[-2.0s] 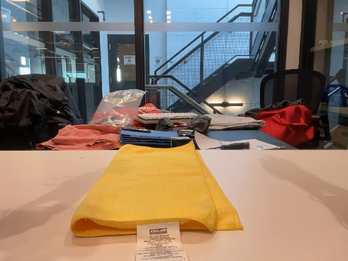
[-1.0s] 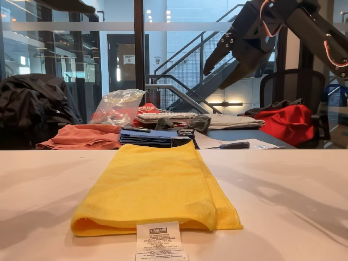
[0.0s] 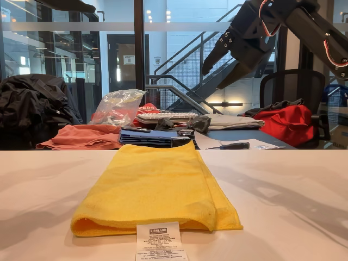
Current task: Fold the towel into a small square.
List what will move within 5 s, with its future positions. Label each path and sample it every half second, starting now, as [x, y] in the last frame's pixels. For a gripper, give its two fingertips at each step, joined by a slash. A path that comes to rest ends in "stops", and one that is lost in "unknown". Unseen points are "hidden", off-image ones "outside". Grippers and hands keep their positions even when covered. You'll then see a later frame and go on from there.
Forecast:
yellow towel: [158, 191] [158, 191] [158, 191] [158, 191] [158, 191] [158, 191] [158, 191] [158, 191] [159, 192] [161, 200] [164, 213]
left gripper: [104, 0]/[95, 10] [104, 0]/[95, 10] [104, 0]/[95, 11] [107, 14]/[96, 28] [109, 28]/[97, 46] [106, 41]/[92, 60] [94, 52]/[77, 71] [70, 30]/[54, 50] [58, 14]/[41, 34] [52, 16]/[35, 36] [43, 17]/[27, 36]
right gripper: [203, 75]/[217, 89] [204, 75]/[218, 89] [204, 75]/[219, 89] [218, 79]/[233, 91] [231, 83]/[247, 94] [236, 95]/[254, 104] [229, 119]/[250, 126] [212, 170]/[239, 172] [205, 208]/[233, 209] [208, 220]/[232, 221] [212, 228]/[233, 227]

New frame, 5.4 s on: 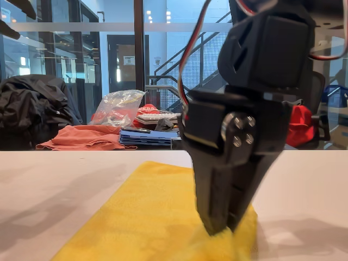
yellow towel: [166, 223] [178, 175] [185, 185] [189, 188] stops
left gripper: [35, 17]/[20, 37] [37, 20]/[22, 39] [39, 18]/[23, 37] [40, 19]/[24, 38] [48, 17]/[32, 37] [83, 49]/[65, 67] [137, 104]/[116, 118] [191, 159]/[167, 169] [200, 147]/[173, 156] [198, 189]/[170, 190] [201, 187]/[176, 188]
right gripper: [215, 234]/[233, 231] [214, 92]/[224, 98] [219, 122]/[223, 128] [228, 145]/[233, 151] [216, 135]/[238, 148] [239, 112]/[265, 128] [285, 82]/[306, 96] [332, 52]/[347, 64] [335, 54]/[347, 66] stops

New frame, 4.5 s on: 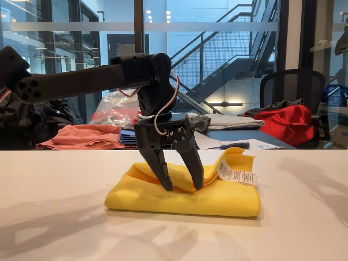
left gripper: [198, 189]/[170, 190] [201, 187]/[176, 188] [201, 182]/[180, 183] [189, 164]/[180, 167] [178, 144]/[173, 146] [167, 145]/[162, 147] [165, 139]/[151, 143] [160, 129]/[140, 136] [168, 117]/[165, 119] [184, 152]/[181, 154] [173, 159]/[169, 160]
right gripper: [336, 54]/[347, 67] [334, 55]/[347, 67] [333, 54]/[347, 67] [332, 50]/[347, 63] [337, 53]/[347, 66] [337, 53]/[347, 66] [337, 49]/[347, 62] [340, 44]/[347, 58] [335, 43]/[347, 58] [337, 43]/[347, 59] [339, 33]/[347, 51]

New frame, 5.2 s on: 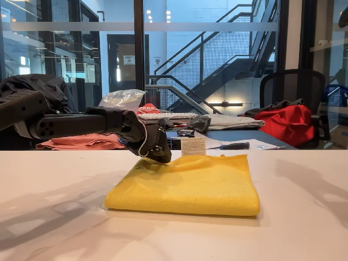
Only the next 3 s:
left gripper: [169, 162]/[165, 163] [153, 164]/[149, 166] [128, 88]/[125, 91] outside outside [135, 0]/[129, 2] [136, 8]/[134, 13]
right gripper: [340, 29]/[347, 48] [341, 24]/[347, 45] [320, 46]/[346, 66] [284, 39]/[309, 62] [251, 42]/[279, 66] [232, 51]/[265, 73] [235, 54]/[266, 76]

